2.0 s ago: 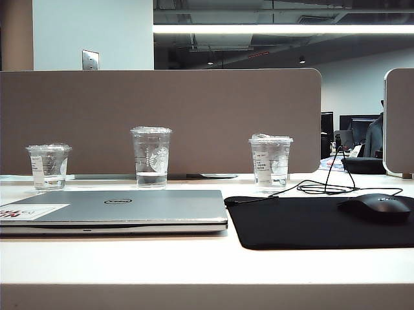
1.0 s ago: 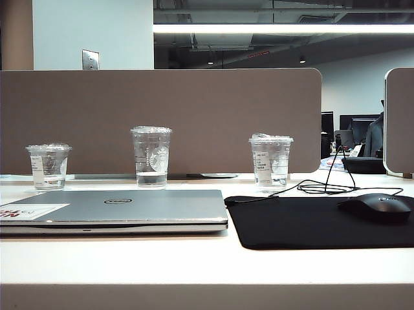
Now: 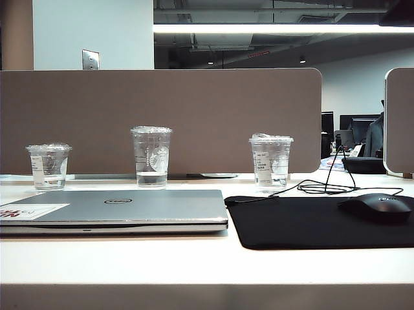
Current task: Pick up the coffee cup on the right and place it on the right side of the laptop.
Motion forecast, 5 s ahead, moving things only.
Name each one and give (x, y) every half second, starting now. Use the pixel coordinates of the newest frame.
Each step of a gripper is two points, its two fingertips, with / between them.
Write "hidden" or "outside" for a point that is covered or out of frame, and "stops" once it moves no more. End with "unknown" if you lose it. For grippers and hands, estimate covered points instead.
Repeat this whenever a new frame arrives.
clear lidded plastic coffee cup: (271, 163) (271, 163) (271, 163) (271, 163) (271, 163) (265, 162) (261, 162) (260, 162) (260, 163) (261, 157) (263, 121)
robot's right gripper: (385, 21)/(386, 21) (348, 72)/(349, 72) (325, 114)/(326, 114) (290, 128)/(322, 131) (274, 144)/(304, 148) (255, 158)/(285, 160) (250, 162)/(278, 164) (245, 164)/(273, 165) (253, 164)/(268, 165) (254, 161)/(268, 162) (257, 122)/(272, 124)

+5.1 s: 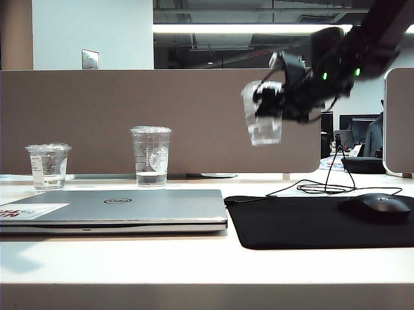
clear lidded plastic coffee cup: (263, 113) (268, 88) (278, 80) (292, 94) (291, 131) (291, 160) (287, 167) (288, 170) stops
robot's right gripper: (257, 113)/(272, 116) (264, 81)/(280, 84) (273, 80)/(289, 84) (282, 100)/(300, 105) (281, 133)/(301, 137) (279, 160)/(300, 164) (277, 169)/(298, 172) (279, 170)/(299, 174) (266, 169)/(306, 177) (279, 159)/(319, 168) (326, 120)/(326, 121)

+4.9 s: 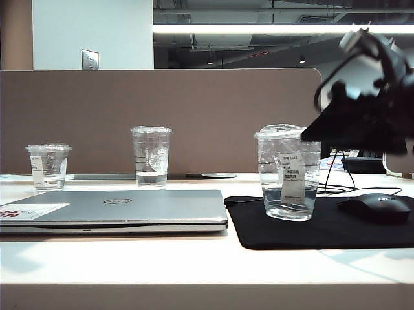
robot's right gripper: (303, 138)/(331, 146) (365, 67)/(365, 67) outside outside outside outside outside outside stops

